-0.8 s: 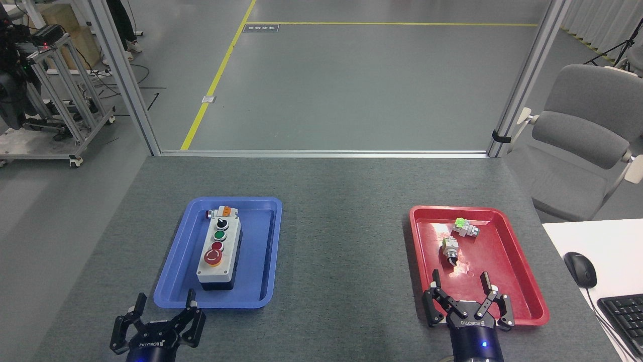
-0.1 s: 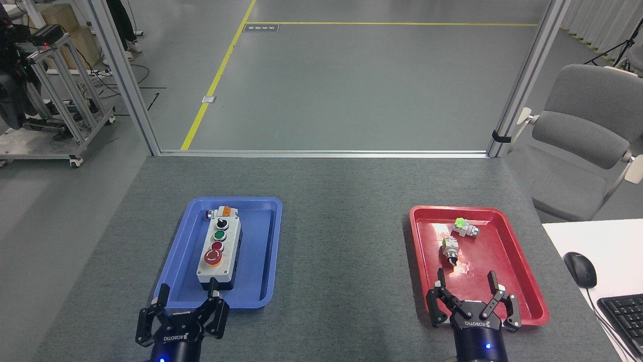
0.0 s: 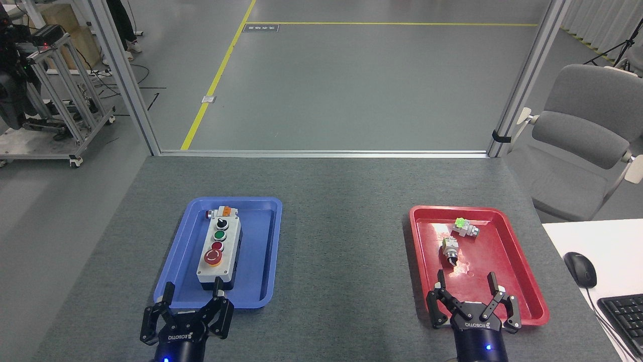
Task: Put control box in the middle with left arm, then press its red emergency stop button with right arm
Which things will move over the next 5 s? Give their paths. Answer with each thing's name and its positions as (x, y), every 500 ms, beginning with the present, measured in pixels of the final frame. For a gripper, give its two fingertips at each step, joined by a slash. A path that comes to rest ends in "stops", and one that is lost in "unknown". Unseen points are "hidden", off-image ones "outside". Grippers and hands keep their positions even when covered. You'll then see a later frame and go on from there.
grey control box with buttons: (219, 251) (219, 251) (219, 251) (219, 251) (219, 251) (220, 251) (224, 248) (225, 231) (287, 224) (328, 242) (347, 267)
robot's left gripper: (169, 283)/(213, 277) (200, 282)/(244, 283) (201, 284)/(242, 284) (201, 281)/(241, 280) (192, 275)/(231, 273) (197, 267)/(234, 264) (213, 255)/(227, 254) (221, 238)/(221, 238) (274, 226)/(274, 226) (326, 251)/(326, 251) (340, 274)/(340, 274)
robot's right gripper: (488, 273)/(442, 271) (484, 280)/(440, 278) (484, 281)/(439, 281) (479, 281)/(434, 282) (472, 281)/(428, 282) (471, 281)/(427, 282) (473, 281)/(429, 282) (474, 281)/(430, 282) (473, 284)/(429, 285) (471, 284)/(428, 285) (468, 285)/(425, 286)

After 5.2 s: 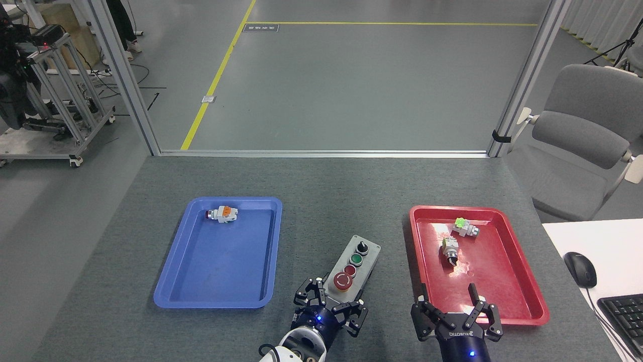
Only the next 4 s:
robot's left gripper: (344, 279)/(345, 279) (326, 275)/(360, 291) (323, 292)/(360, 310) (245, 288)/(286, 301) (170, 248)/(210, 242) (159, 249)/(198, 241) (156, 242)/(194, 236) (158, 252)/(195, 246) (179, 267)/(216, 261)
robot's right gripper: (468, 286)/(425, 286) (465, 285)/(422, 285) (460, 282)/(418, 283) (409, 281)/(405, 281) (358, 280)/(358, 280) (342, 280)/(342, 280) (345, 283)/(345, 283) (429, 271)/(390, 276) (491, 274)/(450, 273)

